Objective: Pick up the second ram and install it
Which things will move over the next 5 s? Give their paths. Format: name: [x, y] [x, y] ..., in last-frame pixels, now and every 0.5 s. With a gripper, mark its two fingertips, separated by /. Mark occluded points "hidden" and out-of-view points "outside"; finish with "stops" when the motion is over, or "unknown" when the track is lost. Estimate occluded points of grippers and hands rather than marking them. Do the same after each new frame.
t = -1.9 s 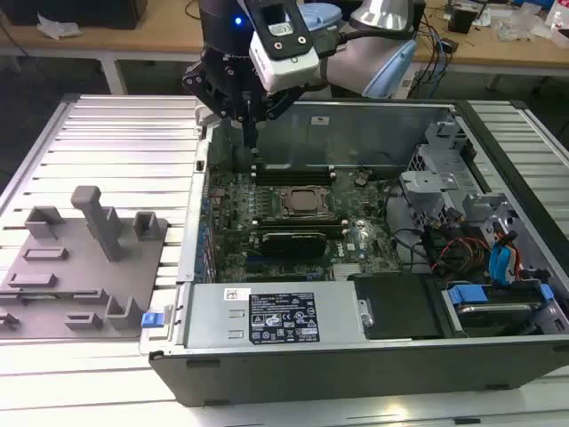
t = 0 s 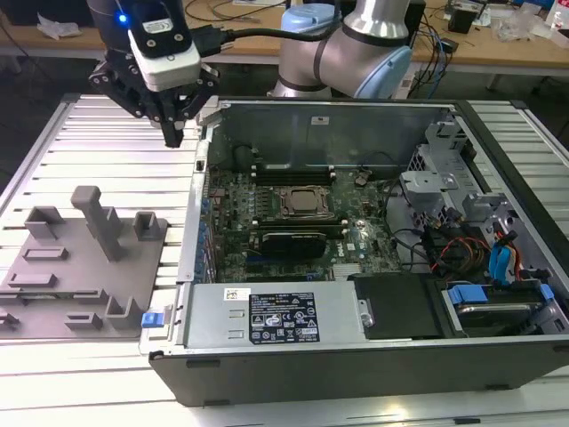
gripper: [176, 143]/[175, 143] [159, 143]/[159, 143] [143, 143]/[142, 143] [128, 143]/[127, 143] [111, 144]/[110, 143] [93, 144]/[93, 144] [77, 144]/[76, 144] [59, 144]/[59, 144] [44, 144]/[44, 144] [33, 144]/[33, 144] [17, 144]/[16, 144]

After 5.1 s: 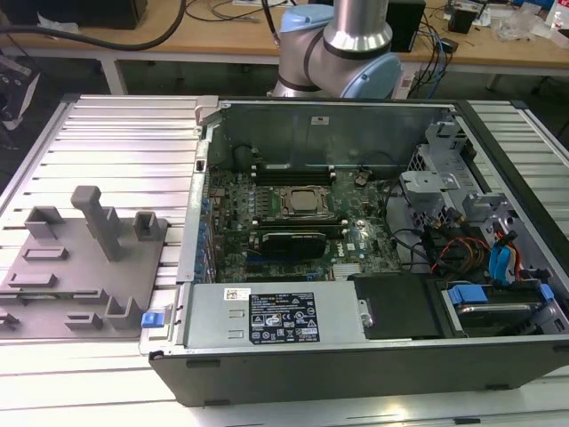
gripper: [15, 144]/[14, 144] [3, 144]/[2, 144] outside outside outside outside outside outside outside stops

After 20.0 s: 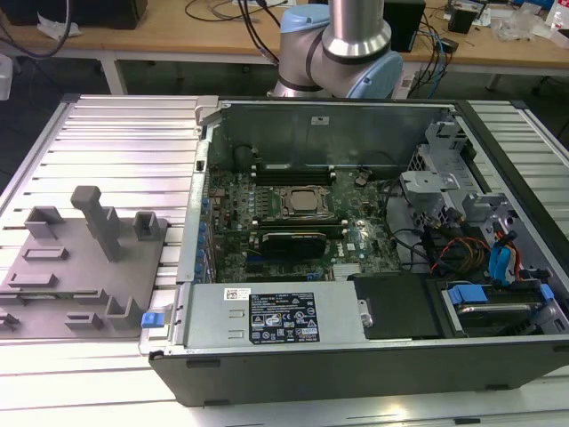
gripper: outside outside outside outside outside outside outside outside outside [2, 230]/outside [9, 239]/outside

